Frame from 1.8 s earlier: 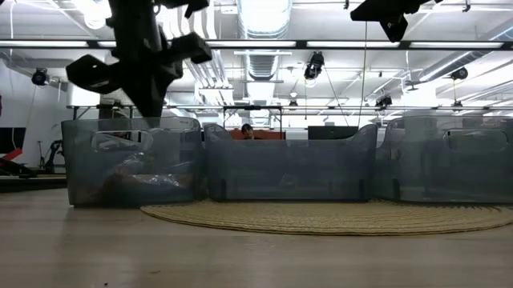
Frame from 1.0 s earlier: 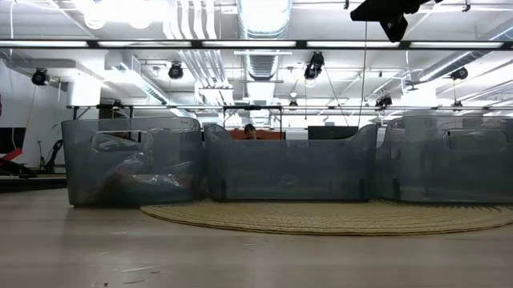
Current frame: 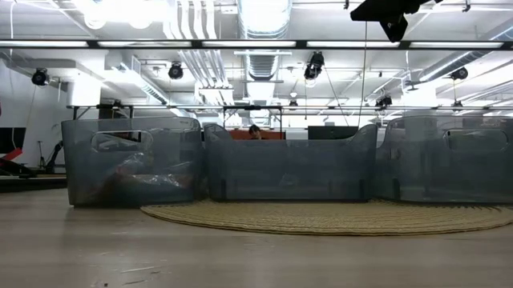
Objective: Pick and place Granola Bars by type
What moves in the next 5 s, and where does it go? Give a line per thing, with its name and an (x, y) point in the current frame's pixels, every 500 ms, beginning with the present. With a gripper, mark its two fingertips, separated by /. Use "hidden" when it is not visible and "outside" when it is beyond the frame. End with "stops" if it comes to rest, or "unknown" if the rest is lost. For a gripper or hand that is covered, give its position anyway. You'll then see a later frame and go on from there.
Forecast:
robot's right gripper: (350, 17)/(350, 17) (350, 17)/(350, 17) (349, 17)/(349, 17) outside (345, 16)/(348, 20) (328, 42)/(339, 54) (330, 53)/(343, 63) (329, 98)/(345, 105) (330, 111)/(346, 117) (345, 125)/(363, 128) (348, 158)/(366, 158)

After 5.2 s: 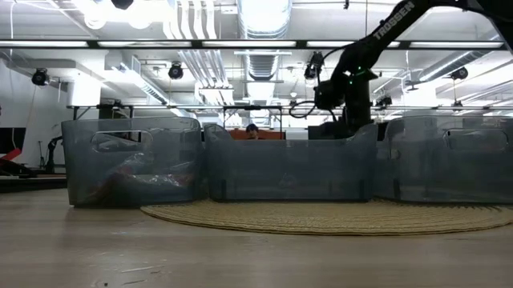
purple and white granola bar: hidden hidden hidden hidden hidden hidden hidden (337, 123) (337, 84) (355, 37) (373, 11)
robot's right gripper: (350, 165)/(369, 165) (351, 165)/(370, 165) (344, 170)/(363, 171) (351, 179)/(371, 180) (353, 186)/(371, 187) (358, 187)/(366, 187) (354, 183)/(358, 184) (333, 148)/(336, 149) (325, 87)/(327, 88) (346, 40)/(348, 42) (357, 12)/(359, 15)

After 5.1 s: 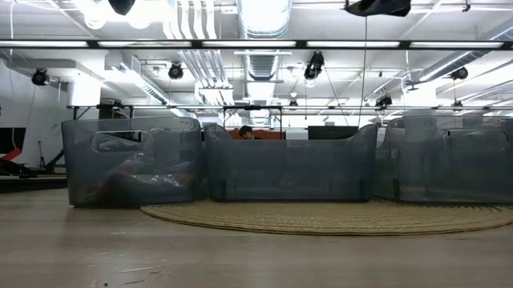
purple and white granola bar: (377, 7) (399, 32) (418, 64) (418, 99) (391, 86) (331, 65) (307, 107) (292, 131) (282, 134) (281, 138) (278, 158)
robot's right gripper: (362, 11)/(363, 15) (390, 40)/(392, 44) (396, 80)/(397, 84) (399, 119)/(401, 122) (358, 90)/(360, 94) (310, 62)/(311, 67) (273, 106)/(273, 110) (270, 139)/(269, 142) (263, 140)/(261, 143) stops

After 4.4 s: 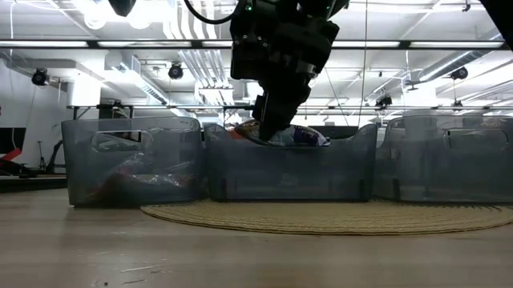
purple and white granola bar: (281, 134) (278, 154) (275, 173) (274, 183) stops
robot's right gripper: (262, 140)/(261, 143) (262, 140)/(261, 143) (263, 141)/(262, 144) (264, 139)/(261, 150) (263, 140)/(261, 150) (262, 145)/(262, 145) (256, 101)/(256, 101) outside outside outside outside

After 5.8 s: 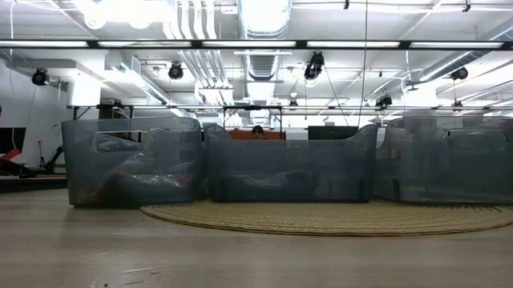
robot's left gripper: outside outside (182, 19)/(184, 12) (188, 51)/(190, 46) (190, 67)/(191, 63) (188, 88)/(188, 84) (188, 93)/(185, 91) (187, 94)/(183, 94) (189, 94)/(186, 93) (189, 97)/(185, 95) (179, 136)/(172, 134)

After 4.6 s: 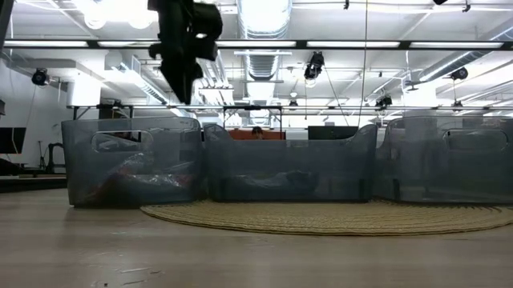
blue granola bar: hidden hidden hidden hidden hidden hidden hidden (215, 113) (252, 52) (273, 30) (278, 73)
robot's left gripper: (185, 104)/(181, 101) (180, 141)/(174, 140) (191, 162)/(183, 162) (185, 176)/(177, 176) (188, 180)/(180, 181) (181, 185)/(177, 185) (174, 171)/(173, 171) (216, 116)/(216, 116) (254, 57)/(254, 56) (275, 33)/(274, 31) (287, 65)/(287, 63)

